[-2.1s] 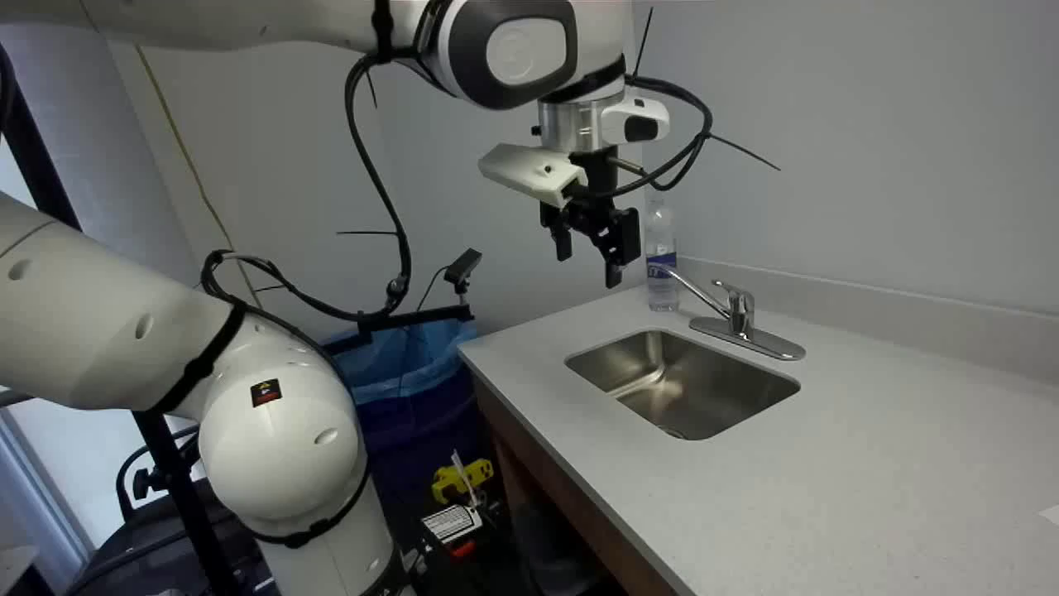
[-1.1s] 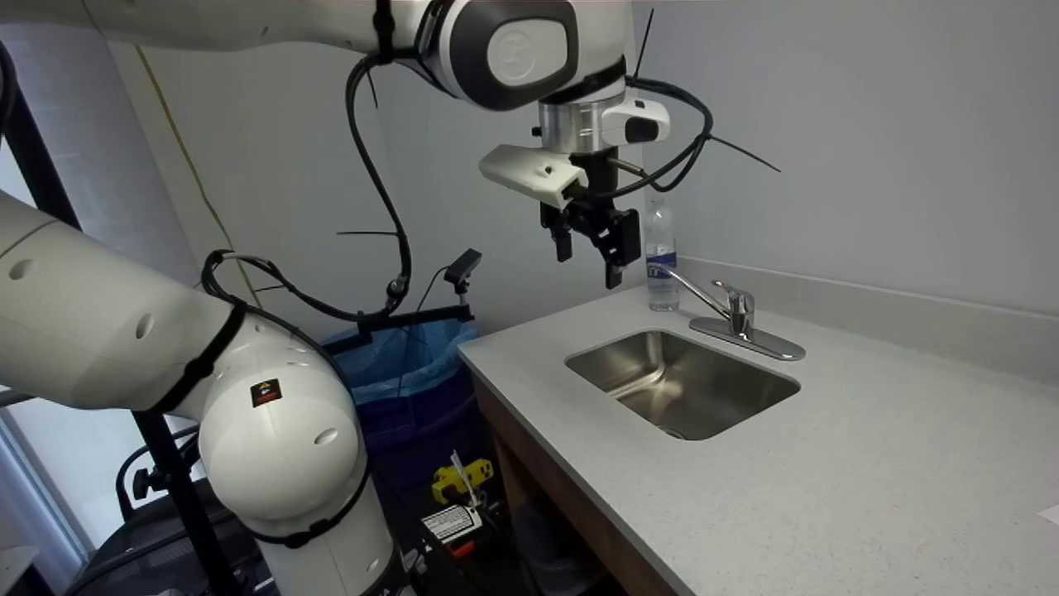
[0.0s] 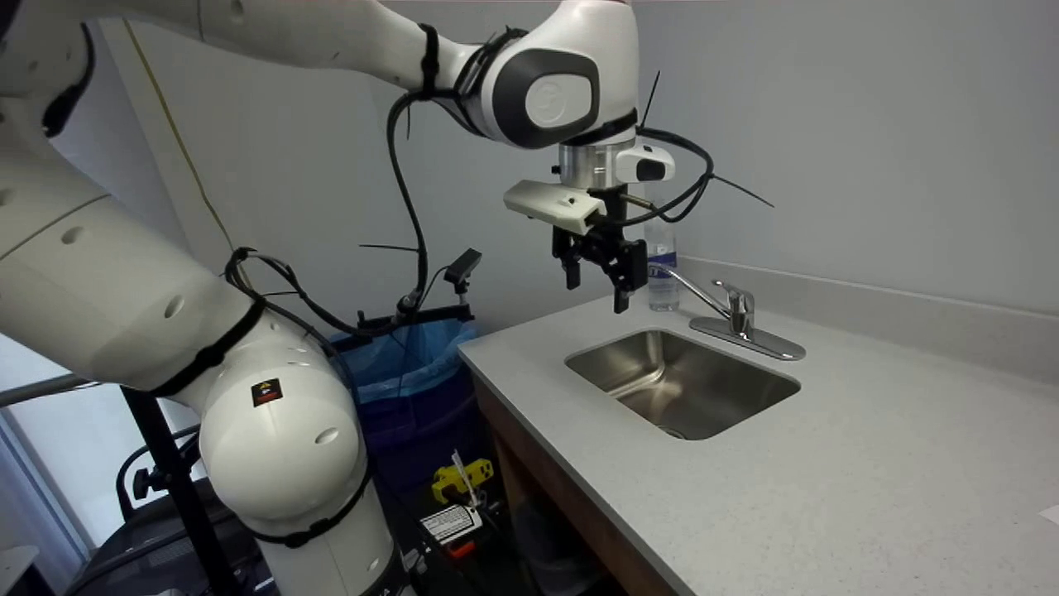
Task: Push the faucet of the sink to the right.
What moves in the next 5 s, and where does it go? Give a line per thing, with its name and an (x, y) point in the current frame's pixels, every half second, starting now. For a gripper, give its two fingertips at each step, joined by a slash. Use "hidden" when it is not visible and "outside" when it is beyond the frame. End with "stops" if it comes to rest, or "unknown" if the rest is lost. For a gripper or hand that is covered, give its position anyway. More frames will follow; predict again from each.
gripper: (620, 310)/(576, 289) (641, 308)/(597, 293) (658, 294)/(614, 284) (669, 289)/(625, 281) (669, 290)/(625, 282) (662, 298)/(619, 289) (665, 290)/(626, 283) (673, 272)/(636, 266) (675, 258)/(639, 253) (683, 277)/(647, 270) (682, 280)/(646, 273)

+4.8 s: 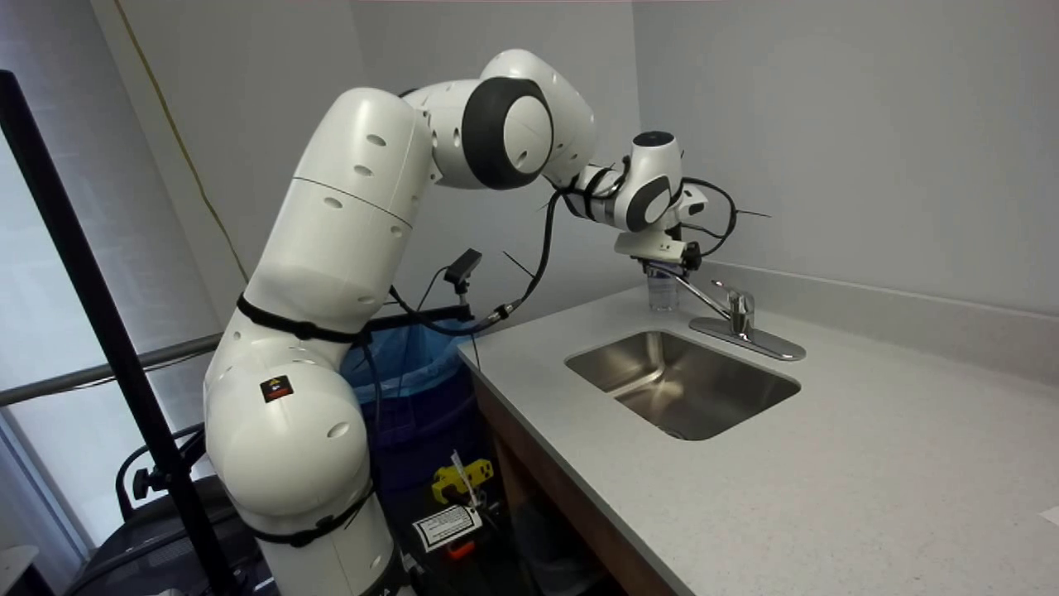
gripper: (684, 278)/(648, 271) (679, 284)/(642, 276) (677, 292)/(639, 284) (687, 301)/(647, 292) (686, 302)/(645, 293) (683, 300)/(642, 291) (671, 274)/(631, 265) (667, 244)/(627, 237) (682, 225)/(638, 224) (705, 197)/(658, 201) (709, 199)/(661, 203)

